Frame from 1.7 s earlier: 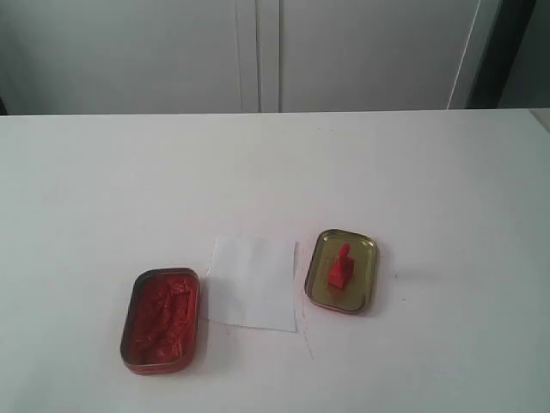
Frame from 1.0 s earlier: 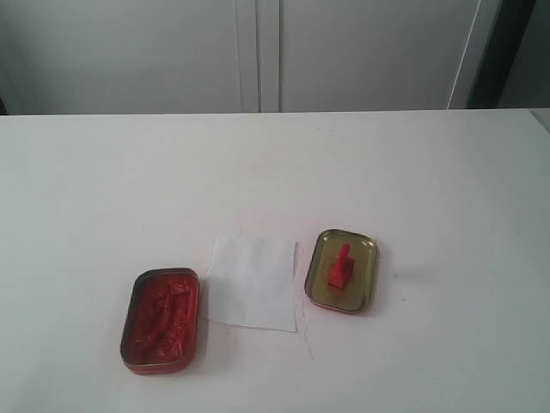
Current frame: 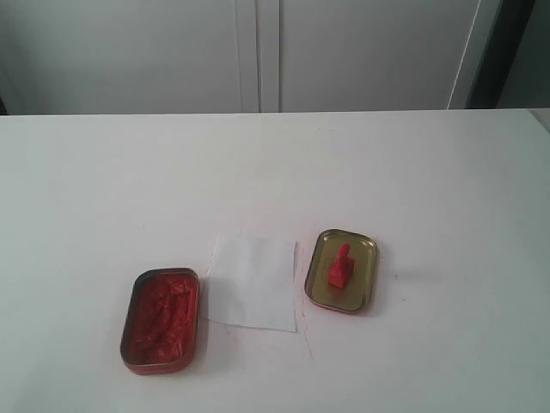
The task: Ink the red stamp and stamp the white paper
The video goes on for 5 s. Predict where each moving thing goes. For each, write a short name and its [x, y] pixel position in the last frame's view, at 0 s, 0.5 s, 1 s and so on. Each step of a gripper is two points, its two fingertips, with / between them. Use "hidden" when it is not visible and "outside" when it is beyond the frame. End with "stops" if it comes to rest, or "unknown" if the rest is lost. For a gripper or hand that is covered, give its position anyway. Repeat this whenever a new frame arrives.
robot's right gripper: outside outside outside outside [539, 133]/[539, 133] [503, 155]/[503, 155] [483, 182]/[483, 182] [470, 196]/[470, 196] [455, 201]/[455, 201] [354, 227]/[355, 227] [346, 226]/[346, 226]

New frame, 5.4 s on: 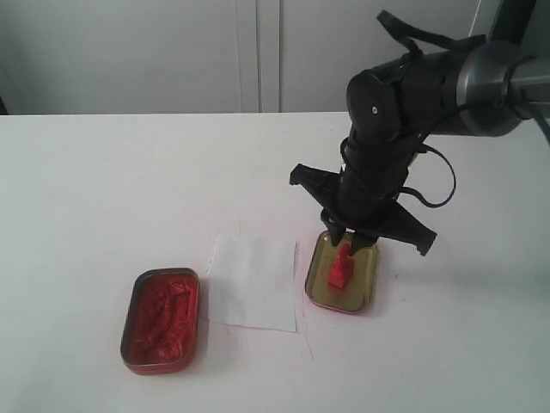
red stamp: [341, 267] [341, 267] [340, 269] [340, 271] [339, 268] [338, 250] [330, 235] [291, 233] [252, 231] [219, 243] [190, 264]
robot's right gripper: [337, 241]/[352, 250] [334, 250]/[349, 259] [335, 260]/[349, 269] [337, 268]/[347, 274] [335, 265]/[345, 271] [331, 240]/[342, 245] [332, 232]/[344, 236] [293, 214]/[305, 213] [249, 223]/[262, 220] [196, 250]/[209, 245] [151, 280]/[165, 274]

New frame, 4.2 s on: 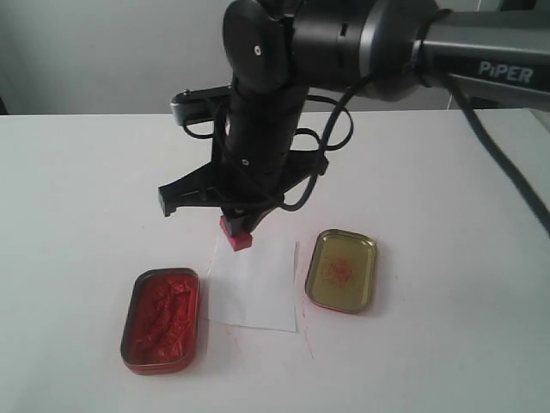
red stamp: [236, 231] [207, 251] [179, 272] [156, 289] [156, 294] [156, 299] [156, 302] [156, 303] [156, 302] [153, 289] [150, 275]
red ink tin: [161, 320] [161, 320] [161, 320] [161, 320] [161, 320] [161, 320] [161, 320] [161, 320] [160, 319] [157, 308] [154, 296]
robot's right gripper: [232, 231]/[245, 228] [176, 265]/[189, 260] [144, 286]/[157, 279] [155, 289]/[168, 284] [154, 294]/[166, 289] [154, 298]/[167, 294] [157, 301]/[169, 297] [158, 303]/[170, 299] [155, 298]/[167, 294] [150, 283]/[161, 280] [147, 272]/[159, 268]

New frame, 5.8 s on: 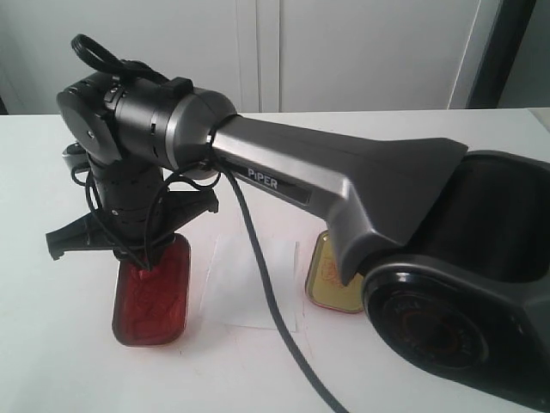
red stamp: [146, 262] [146, 261] [147, 260] [156, 254] [182, 233] [218, 225] [254, 249] [269, 276] stops
red ink tin: [152, 289] [153, 298] [156, 304] stops
robot's right gripper: [145, 263]/[156, 260] [144, 263]/[155, 259] [144, 262]/[155, 258] [155, 254]/[165, 250] [179, 234]/[189, 230] [223, 231]/[232, 228] [254, 260]/[263, 257] [265, 279]/[274, 277] [267, 287]/[276, 284] [267, 293]/[276, 291] [266, 294]/[275, 291]

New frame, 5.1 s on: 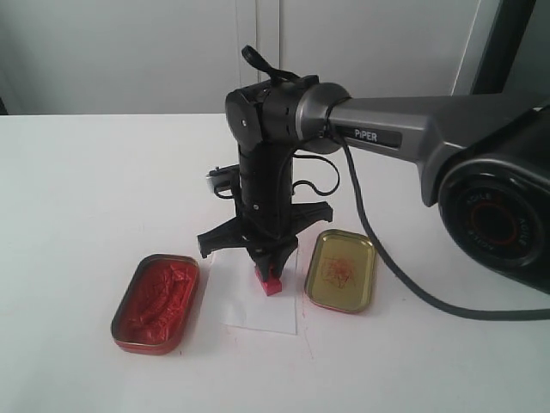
red stamp: [269, 276] [269, 276] [269, 276] [268, 271] [267, 258] [266, 245] [266, 243] [267, 223] [293, 193] [311, 179] [311, 191]
white paper: [252, 286] [251, 286] [251, 286] [251, 284] [250, 279] [249, 275] stops
robot's right gripper: [267, 294]/[276, 291] [267, 294]/[276, 291] [267, 294]/[276, 291] [265, 288]/[274, 285] [259, 272]/[268, 269] [261, 245]/[270, 242] [263, 244]/[272, 241] [262, 229]/[271, 226] [281, 187]/[290, 187] [317, 172]/[323, 175] [300, 199]/[305, 204]

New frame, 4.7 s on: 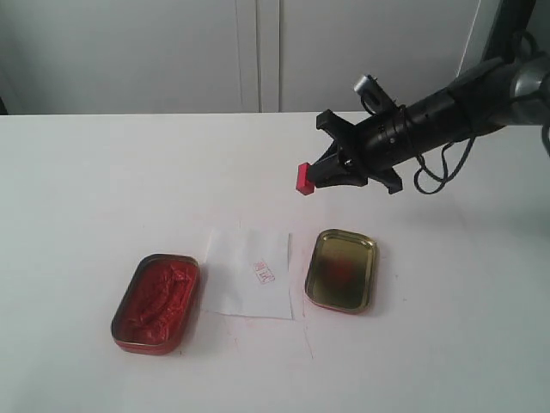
red stamp: [313, 178] [310, 203] [315, 211] [318, 212] [324, 215] stops
robot's right gripper: [307, 175]/[313, 180] [301, 204]/[306, 209] [305, 208]/[312, 214] [302, 205]/[317, 219] [325, 203]/[343, 215] [362, 198]/[364, 199] [398, 203]/[398, 203] [457, 207]/[457, 207] [498, 207]/[498, 207] [541, 231]/[541, 231] outside

